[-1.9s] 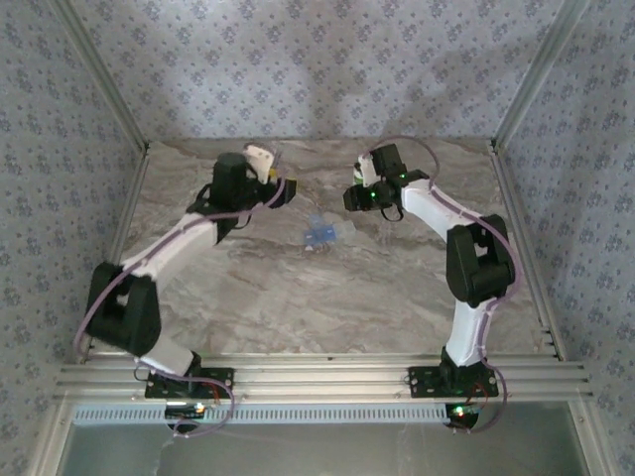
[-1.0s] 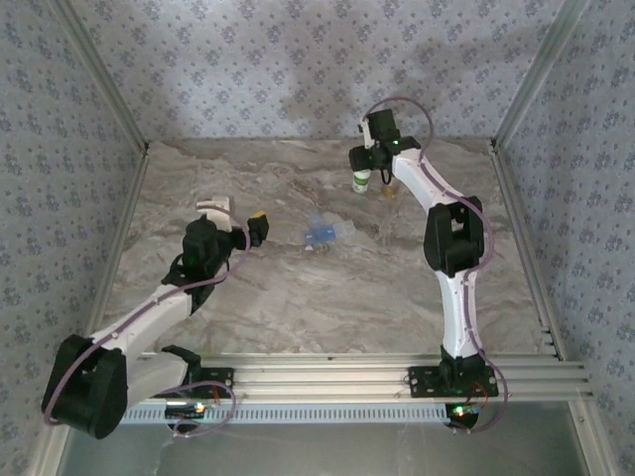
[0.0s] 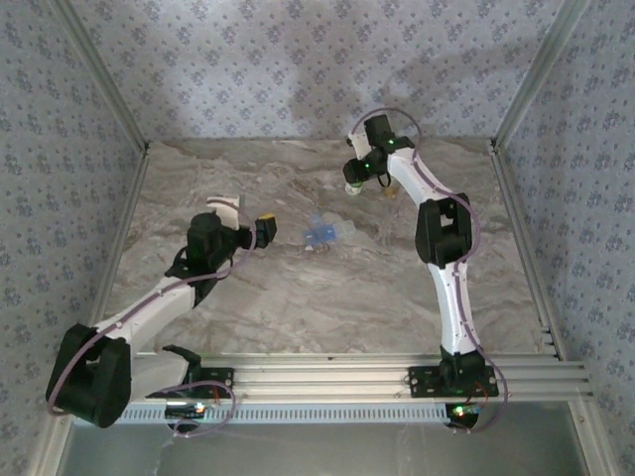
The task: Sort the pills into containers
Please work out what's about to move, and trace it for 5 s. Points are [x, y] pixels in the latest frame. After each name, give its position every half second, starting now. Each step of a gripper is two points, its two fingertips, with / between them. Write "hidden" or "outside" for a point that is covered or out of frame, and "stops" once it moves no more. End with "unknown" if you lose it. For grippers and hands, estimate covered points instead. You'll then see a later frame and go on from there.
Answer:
white bottle with green cap: [354, 180] [343, 205] [334, 226] [330, 236] [325, 247] [326, 247] [323, 234] [314, 202] stops
robot's left gripper: [239, 211]/[271, 216] [287, 208]/[303, 232] [315, 216]/[320, 248] [326, 233]/[322, 260] [326, 244]/[319, 268] [327, 249]/[322, 267] [324, 243]/[323, 261] [304, 198]/[317, 212] stops
robot's right gripper: [349, 176]/[361, 172] [344, 196]/[344, 179] [339, 240]/[332, 222] [333, 252]/[324, 235] [330, 257]/[321, 240] [329, 258]/[319, 241] [344, 253]/[330, 211] [333, 172]/[364, 152] [315, 174]/[342, 177] [307, 188]/[330, 191] [311, 190]/[323, 194]

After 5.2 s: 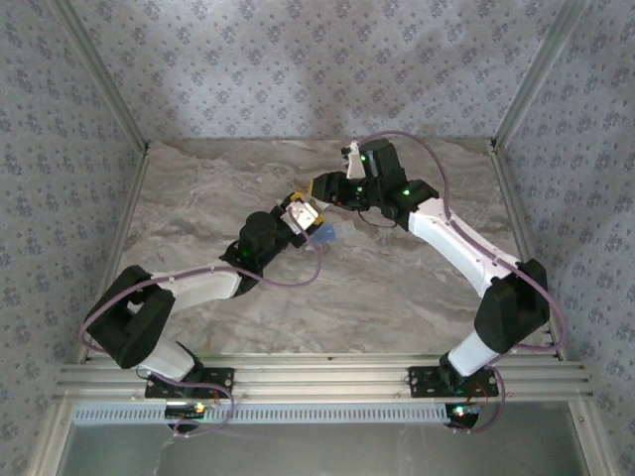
robot's left gripper: [305, 197]/[319, 211] [295, 186]/[320, 214] [307, 198]/[321, 222] [310, 203]/[319, 218] [310, 202]/[319, 217] [307, 198]/[319, 210] [309, 198]/[321, 210] [310, 205]/[322, 217] stops
robot's right gripper: [311, 191]/[323, 195] [313, 190]/[324, 193] [305, 193]/[317, 191] [305, 195]/[316, 193] [307, 191]/[323, 189] [319, 167]/[337, 172] [313, 171]/[324, 176] [317, 170]/[323, 172] [304, 179]/[311, 179] [295, 188]/[308, 187] [349, 165]/[365, 166]

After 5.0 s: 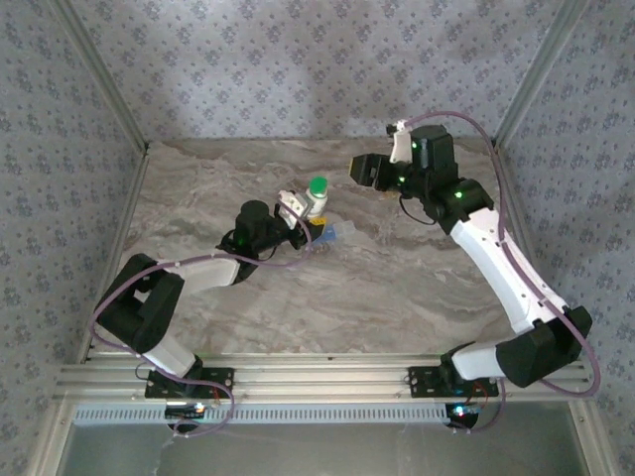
white bottle with green cap: [316, 197] [317, 199] [318, 201] [320, 199] [320, 197] [320, 197] [317, 202] [296, 213] [272, 223] [272, 226] [276, 232]
robot's left gripper: [314, 206]/[325, 218] [315, 208]/[326, 220] [316, 211]/[326, 223] [314, 209]/[325, 221] [314, 208]/[324, 220] [315, 210]/[325, 222] [315, 212]/[325, 224] [288, 225]/[301, 236] [266, 231]/[281, 242] [266, 236]/[281, 246] [268, 248]/[282, 255]
robot's right gripper: [351, 166]/[367, 167] [316, 195]/[336, 194] [315, 194]/[335, 194] [319, 190]/[338, 192] [350, 176]/[370, 181] [336, 179]/[355, 185] [321, 182]/[341, 184] [333, 185]/[353, 188] [323, 209]/[342, 210] [327, 224]/[346, 225] [316, 237]/[335, 240]

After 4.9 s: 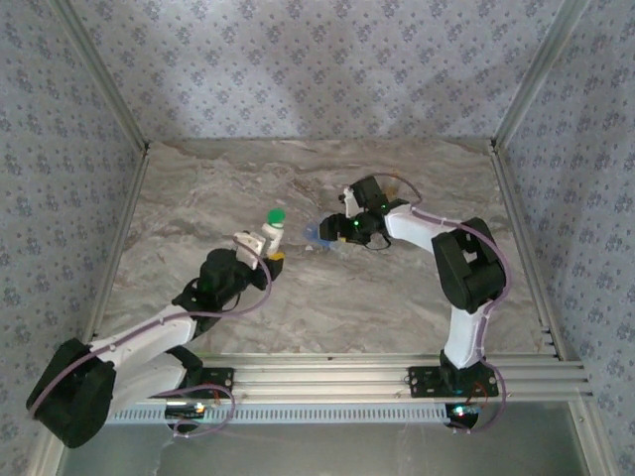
white bottle with green cap: [273, 231] [287, 234] [302, 234] [311, 236] [313, 236] [311, 235] [309, 234] [308, 231] [307, 229] stops
robot's left gripper: [266, 246]/[281, 254] [280, 253]/[293, 260] [291, 251]/[304, 259] [296, 255]/[308, 262] [297, 254]/[310, 261] [293, 251]/[306, 259] [288, 248]/[300, 257] [286, 247]/[297, 256] [284, 240]/[294, 251] [285, 237]/[293, 250] [284, 234]/[290, 249]
robot's right gripper: [322, 236]/[341, 238] [332, 221]/[350, 225] [350, 229]/[369, 234] [336, 236]/[353, 240] [344, 233]/[359, 240] stops

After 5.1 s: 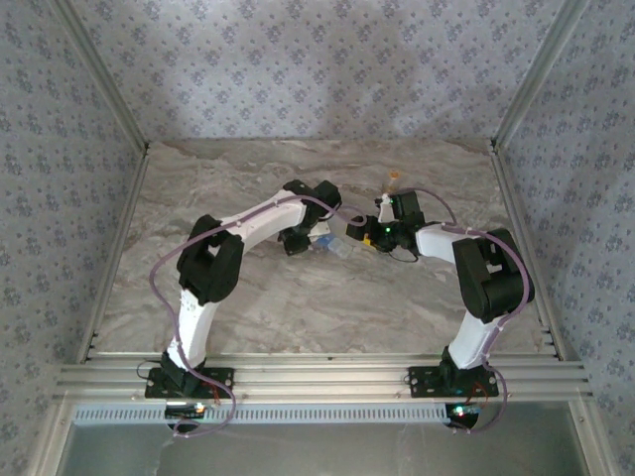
robot's left gripper: [283, 233]/[289, 248] [284, 227]/[287, 243] [286, 221]/[287, 237] [288, 220]/[288, 236] [285, 221]/[285, 237] [286, 217]/[287, 233] [286, 217]/[288, 233] [285, 219]/[286, 235] [284, 212]/[286, 228] [284, 219]/[284, 235] [287, 213]/[285, 229]

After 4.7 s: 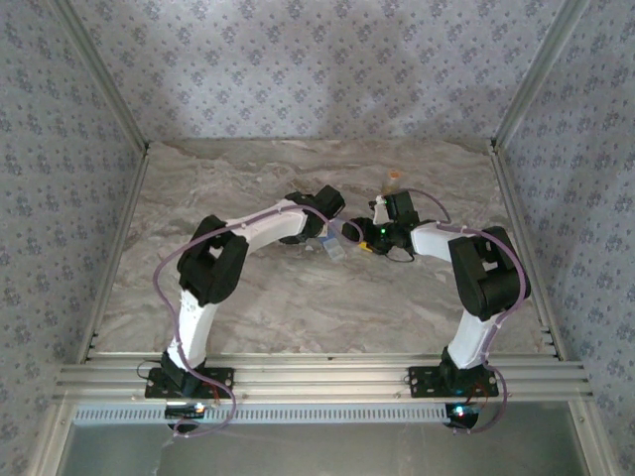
white bottle with green cap: [307, 221] [314, 225] [316, 228] [317, 229] [316, 228] [309, 226] [311, 223] [300, 202] [297, 202] [296, 205] [300, 209]
robot's left gripper: [284, 215]/[284, 231] [290, 211]/[287, 227] [289, 210]/[285, 225] [292, 207]/[287, 222] [291, 209]/[287, 225] [287, 218]/[287, 234] [288, 223]/[294, 238] [294, 214]/[304, 226] [303, 212]/[310, 226] [302, 216]/[308, 231] [308, 224]/[313, 240]
robot's right gripper: [341, 235]/[357, 243] [341, 236]/[357, 244] [341, 237]/[357, 245] [341, 238]/[357, 247] [341, 238]/[357, 246] [341, 236]/[357, 245] [341, 236]/[357, 244] [341, 203]/[357, 203] [302, 207]/[311, 192] [289, 215]/[294, 203] [286, 225]/[291, 209]

